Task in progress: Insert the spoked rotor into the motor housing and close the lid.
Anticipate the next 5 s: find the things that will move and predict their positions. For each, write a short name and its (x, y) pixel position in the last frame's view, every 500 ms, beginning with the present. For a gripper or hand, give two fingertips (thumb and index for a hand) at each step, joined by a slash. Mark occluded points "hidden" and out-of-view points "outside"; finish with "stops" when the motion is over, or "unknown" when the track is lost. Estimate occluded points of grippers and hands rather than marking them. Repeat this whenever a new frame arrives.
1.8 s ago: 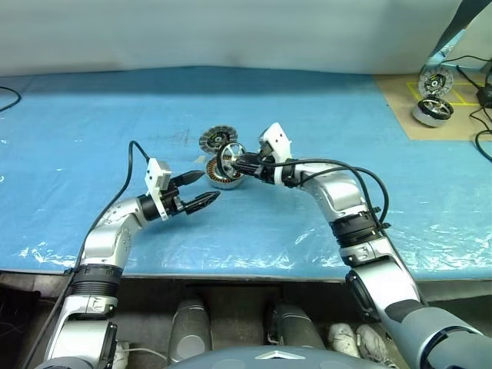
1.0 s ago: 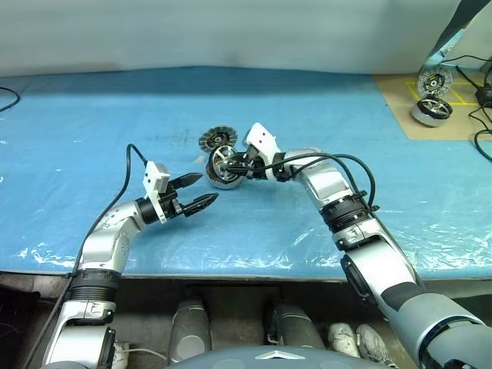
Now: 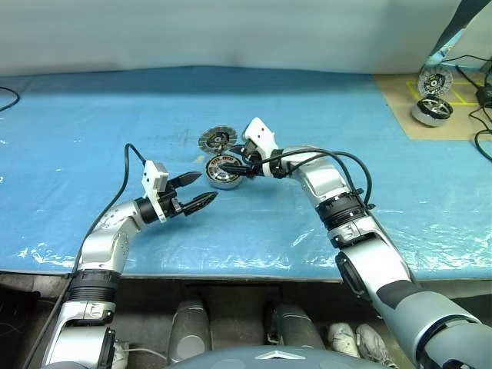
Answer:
silver motor housing: (224, 172) (224, 172) (225, 172) (229, 173) (231, 173) (233, 174) (235, 174) (236, 171) (232, 171) stops
round silver housing lid: (218, 139) (218, 139) (219, 139) (223, 141) (226, 140) (230, 154) (235, 168) (236, 164) (232, 164) stops
left gripper: (202, 173)/(218, 192) (200, 171)/(216, 190) (193, 161)/(208, 176) (180, 127)/(192, 131) (218, 111)/(224, 111) (233, 148)/(238, 152) (230, 174)/(234, 178) (223, 174)/(227, 178) (200, 184)/(204, 187) (194, 194)/(197, 196) (198, 197)/(201, 199)
right gripper: (218, 165)/(229, 148) (224, 167)/(228, 160) (231, 167)/(234, 162) (251, 164)/(254, 161) (265, 175)/(268, 171) (279, 178)/(282, 175) (281, 177)/(284, 174) (273, 165)/(277, 163) (241, 167)/(255, 151) (224, 174)/(243, 150) (219, 176)/(237, 154)

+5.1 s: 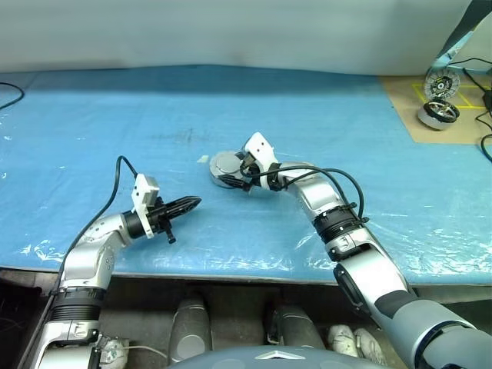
silver motor housing: (228, 171) (226, 171) (219, 170) (220, 170) (220, 170) (220, 170) (221, 171) (223, 173) (227, 176) (236, 184) (238, 186)
round silver housing lid: (228, 165) (226, 165) (217, 164) (219, 164) (219, 165) (219, 165) (220, 166) (223, 168) (227, 171) (236, 179) (238, 182)
left gripper: (199, 198)/(201, 200) (199, 196)/(202, 199) (197, 198)/(200, 201) (197, 197)/(199, 200) (196, 196)/(199, 199) (197, 196)/(200, 199) (199, 197)/(201, 199) (200, 198)/(202, 200) (201, 198)/(203, 200) (202, 195)/(205, 197) (207, 185)/(209, 187)
right gripper: (218, 177)/(236, 155) (218, 176)/(235, 156) (221, 173)/(231, 160) (220, 170)/(234, 154) (209, 169)/(227, 149) (207, 170)/(222, 151) (211, 172)/(224, 153) (214, 174)/(226, 155) (218, 177)/(230, 158) (228, 186)/(239, 166) (229, 187)/(242, 168)

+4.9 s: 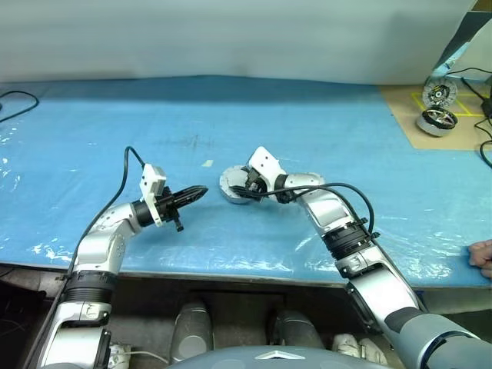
silver motor housing: (238, 186) (238, 188) (240, 190) (243, 193) (245, 194) (247, 192) (246, 189) (244, 188) (241, 186) stops
round silver housing lid: (238, 181) (238, 183) (240, 185) (243, 188) (245, 188) (247, 187) (246, 184) (244, 184) (241, 184) stops
left gripper: (206, 186)/(208, 188) (208, 178)/(211, 181) (219, 181)/(221, 183) (230, 181)/(232, 184) (232, 185)/(234, 188) (233, 188)/(236, 191) (236, 194)/(238, 197) (233, 191)/(235, 194) (230, 192)/(232, 194) (221, 182)/(224, 184) (211, 169)/(214, 171)
right gripper: (229, 188)/(242, 168) (228, 186)/(243, 171) (231, 191)/(244, 172) (233, 196)/(246, 175) (232, 199)/(249, 175) (239, 191)/(254, 174) (260, 177)/(265, 184) (253, 186)/(258, 194) (246, 184)/(253, 192) stops
human hand: (469, 248)/(470, 261) (470, 251)/(472, 264) (473, 253)/(474, 267) (474, 255)/(475, 269) (475, 256)/(476, 270) (479, 259)/(480, 273) (480, 260)/(482, 274) (477, 256)/(479, 271) (479, 258)/(480, 273) (478, 257)/(479, 272) (477, 255)/(477, 270)

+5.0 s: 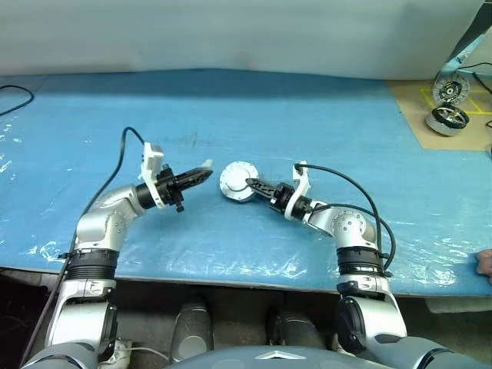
silver motor housing: (239, 184) (246, 173) (243, 159) (241, 160) (240, 160) (239, 159) (240, 157) (203, 151) (190, 161) stops
round silver housing lid: (239, 181) (246, 169) (242, 156) (241, 158) (240, 158) (239, 158) (240, 155) (203, 148) (190, 157) stops
left gripper: (211, 169)/(214, 171) (194, 151)/(192, 158) (204, 150)/(209, 161) (214, 153)/(219, 168) (224, 151)/(226, 165) (234, 149)/(232, 163) (244, 144)/(240, 158) (207, 139)/(204, 152) (191, 148)/(188, 161) (167, 138)/(177, 148) (154, 131)/(185, 137)
right gripper: (245, 180)/(251, 191) (255, 165)/(257, 179) (253, 152)/(255, 167) (251, 153)/(254, 168) (250, 152)/(253, 167) (249, 151)/(253, 166) (250, 148)/(254, 164) (259, 153)/(262, 162) (261, 149)/(264, 157) (274, 153)/(288, 155) (297, 158)/(326, 153)

